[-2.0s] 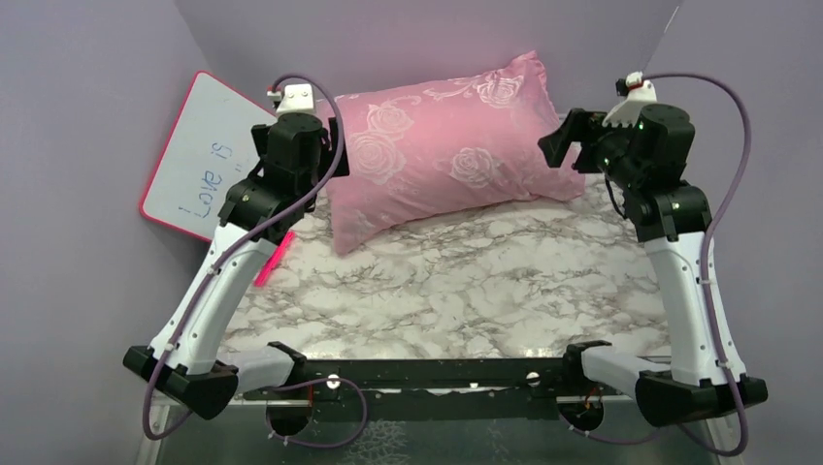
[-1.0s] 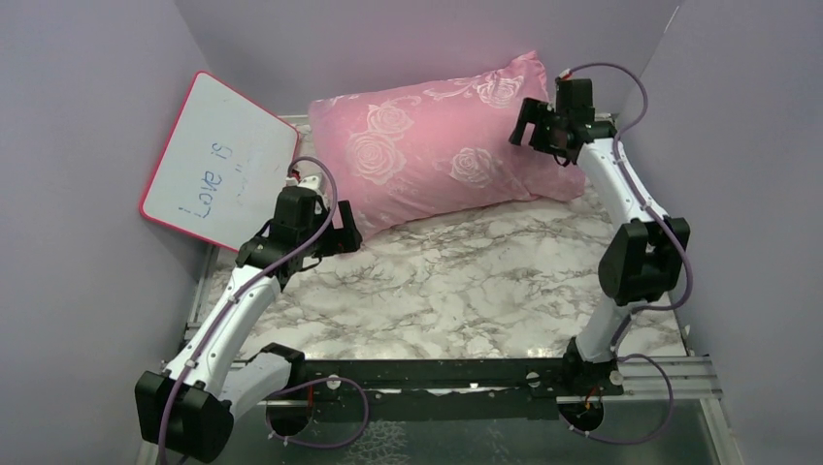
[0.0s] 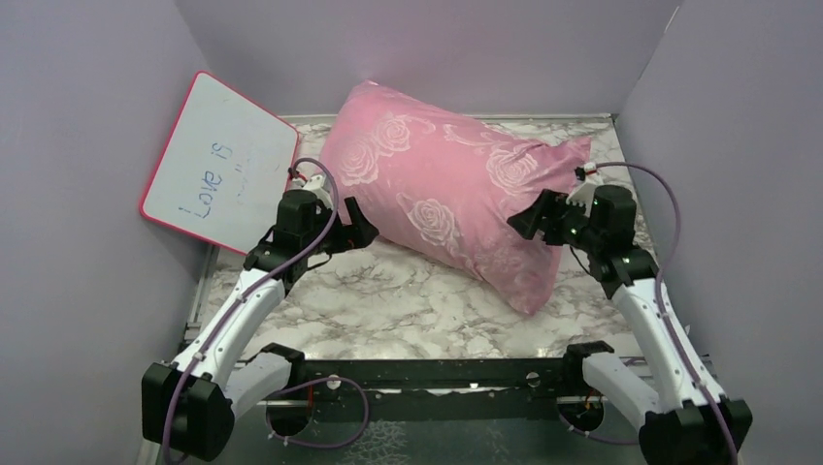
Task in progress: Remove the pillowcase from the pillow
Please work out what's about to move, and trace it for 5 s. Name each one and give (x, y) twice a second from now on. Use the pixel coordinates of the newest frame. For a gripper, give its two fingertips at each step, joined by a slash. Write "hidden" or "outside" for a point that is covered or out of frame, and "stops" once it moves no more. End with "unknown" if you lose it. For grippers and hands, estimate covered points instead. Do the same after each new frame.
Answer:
pink rose-patterned pillowcase: (457, 191) (454, 191) (449, 203) (449, 227) (450, 241) (470, 221) (489, 200) (491, 203) (455, 214) (430, 228) (400, 272)
robot's left gripper: (347, 233)/(376, 228) (352, 235)/(381, 232) (351, 235)/(380, 234) (375, 242)/(401, 241) (390, 249)/(416, 250) (399, 257)/(425, 259) (445, 226)/(471, 230) (398, 230)/(425, 227) (351, 217)/(381, 211) (327, 230)/(358, 219) (339, 234)/(371, 224)
robot's right gripper: (510, 218)/(534, 222) (525, 136)/(561, 143) (486, 162)/(506, 165) (495, 231)/(506, 229) (501, 213)/(531, 215) (497, 219)/(497, 219) (516, 193)/(516, 193) (490, 219)/(490, 219) (411, 263)/(417, 258) (430, 255)/(441, 231) (449, 263)/(482, 250)

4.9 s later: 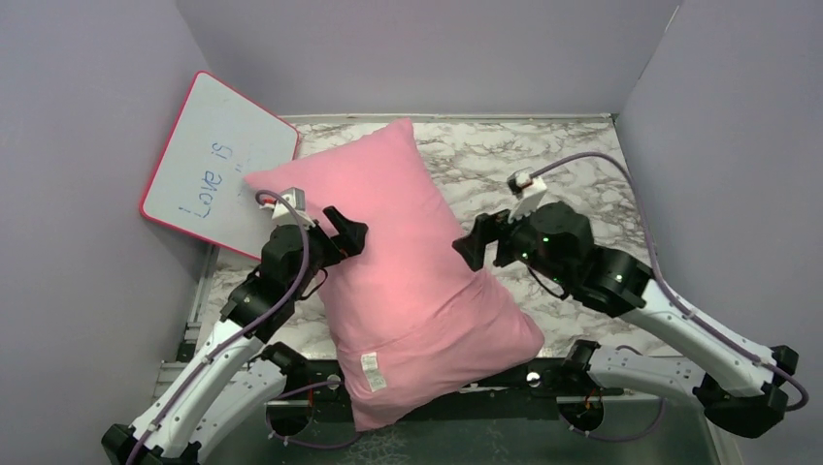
pink rose-patterned pillowcase: (400, 272) (400, 272) (420, 257) (445, 238) (445, 238) (450, 237) (471, 222) (478, 218) (473, 222) (472, 224) (493, 209)
robot's left gripper: (334, 235)/(366, 225) (356, 239)/(373, 234) (414, 204)/(415, 204) (420, 181)/(442, 183) (350, 229)/(382, 228) (360, 271)/(377, 268) (395, 240)/(395, 240) (388, 232)/(388, 232) (355, 256)/(383, 254) (357, 291)/(381, 281) (372, 247)/(398, 239)
robot's right gripper: (453, 243)/(486, 229) (448, 280)/(450, 280) (467, 280)/(468, 280) (458, 288)/(470, 283) (440, 276)/(458, 261) (425, 255)/(434, 251) (445, 276)/(448, 275) (440, 271)/(470, 258) (418, 277)/(442, 265) stops

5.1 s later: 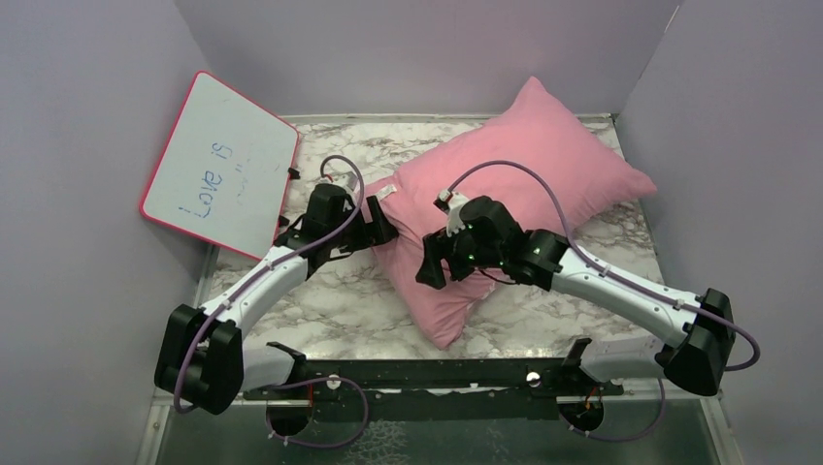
pink rose-patterned pillowcase: (500, 203) (500, 203) (499, 204) (493, 212) (489, 217) (489, 217) (488, 217) (486, 218) stops
robot's left gripper: (369, 237)/(396, 230) (355, 233)/(382, 226) (356, 219)/(385, 210) (374, 220)/(397, 212) (390, 220)/(390, 220) (385, 224)/(385, 224) (384, 229)/(384, 229) (377, 229)/(378, 229) (375, 229)/(383, 226) (383, 234)/(383, 234) (379, 243)/(379, 243)
robot's right gripper: (416, 279)/(438, 266) (418, 237)/(445, 220) (416, 278)/(432, 268) (400, 294)/(410, 283) (393, 276)/(405, 266) (390, 213)/(420, 199) (419, 218)/(420, 218) (459, 166)/(459, 166) (418, 227)/(443, 217) (415, 231)/(416, 230) (437, 199)/(437, 199)

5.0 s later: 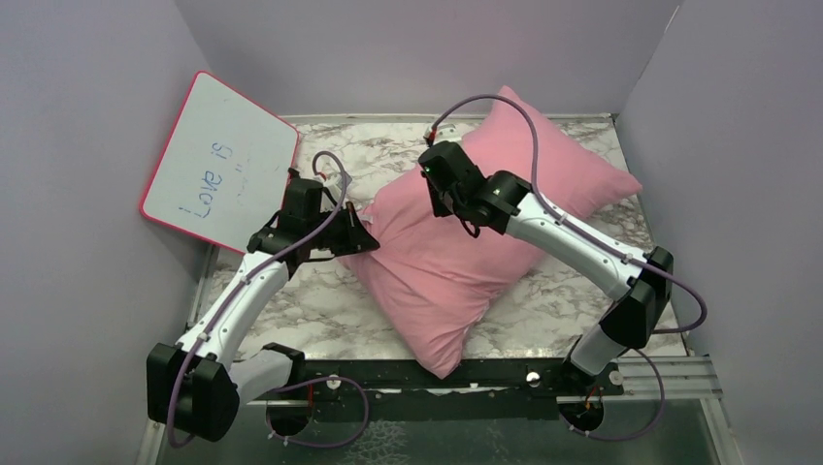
pink rose-patterned pillowcase: (481, 222) (481, 222) (481, 222) (478, 224) (479, 223) (484, 222) (490, 228) (494, 232) stops
robot's left gripper: (379, 243)/(379, 243) (378, 247)/(378, 247) (378, 247)/(378, 247) (375, 253)/(375, 253) (373, 257)/(373, 257) (364, 257)/(364, 257) (355, 257)/(355, 257) (354, 220)/(378, 218) (361, 225)/(365, 225) (340, 228)/(340, 228) (347, 234)/(347, 234)
robot's right gripper: (436, 199)/(437, 199) (400, 250)/(412, 243) (412, 231)/(412, 231) (402, 236)/(429, 220) (419, 232)/(420, 232) (462, 186)/(462, 186) (477, 215)/(477, 215) (467, 231)/(467, 231) (467, 230)/(467, 230) (467, 231)/(467, 231) (453, 235)/(468, 233)

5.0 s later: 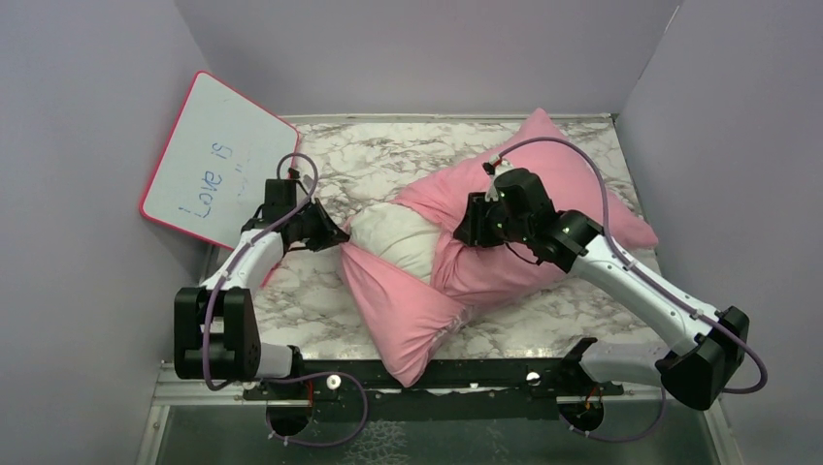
pink rose-patterned pillowcase: (491, 238) (491, 238) (491, 238) (492, 237) (493, 235) (490, 224) (491, 221) (494, 222) (495, 222) (495, 222) (488, 223)
robot's left gripper: (347, 236)/(347, 236) (332, 234)/(355, 220) (315, 243)/(340, 225) (352, 274)/(377, 263) (386, 288)/(413, 283) (387, 279)/(387, 279) (380, 294)/(380, 294) (393, 304)/(393, 304) (384, 299)/(402, 294) (387, 290)/(411, 281) (396, 291)/(396, 291)
robot's right gripper: (455, 234)/(467, 233) (437, 271)/(457, 262) (429, 265)/(465, 265) (428, 263)/(454, 264) (439, 266)/(447, 266) (464, 239)/(464, 239) (473, 238)/(473, 238) (455, 251)/(466, 251) (452, 264)/(453, 264) (451, 264)/(451, 264) (468, 248)/(468, 248)

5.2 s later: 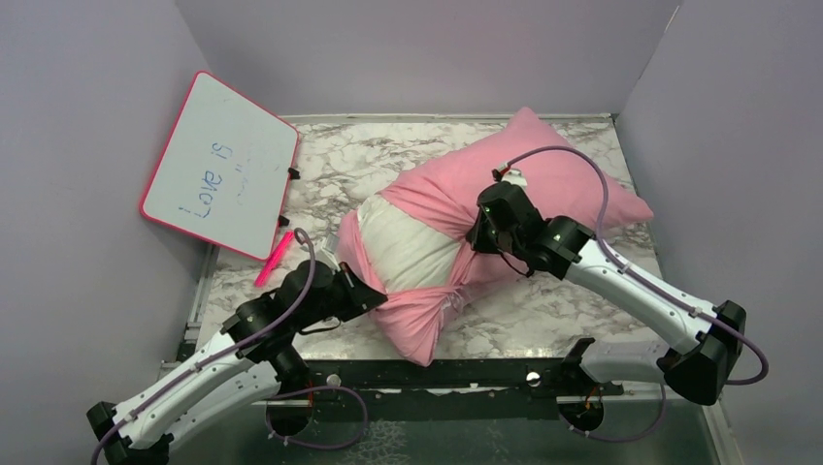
white pillow: (478, 225) (478, 227) (478, 227) (478, 227) (478, 227) (479, 221) (478, 212) (475, 208) (473, 211) stops
robot's left gripper: (386, 298)/(386, 298) (389, 313)/(389, 313) (394, 310)/(394, 310) (393, 310)/(393, 310) (393, 310)/(393, 310) (392, 308)/(392, 308) (396, 305)/(396, 305) (402, 304)/(402, 304) (395, 306)/(395, 306) (395, 311)/(395, 311) (395, 314)/(395, 314)
robot's right gripper: (471, 235)/(471, 235) (468, 256)/(469, 257) (447, 266)/(461, 263) (406, 303)/(422, 293) (397, 300)/(430, 293) (412, 277)/(413, 277) (413, 249)/(414, 249) (407, 247)/(407, 247) (414, 272)/(429, 271) (400, 300)/(436, 298) (411, 303)/(427, 303)

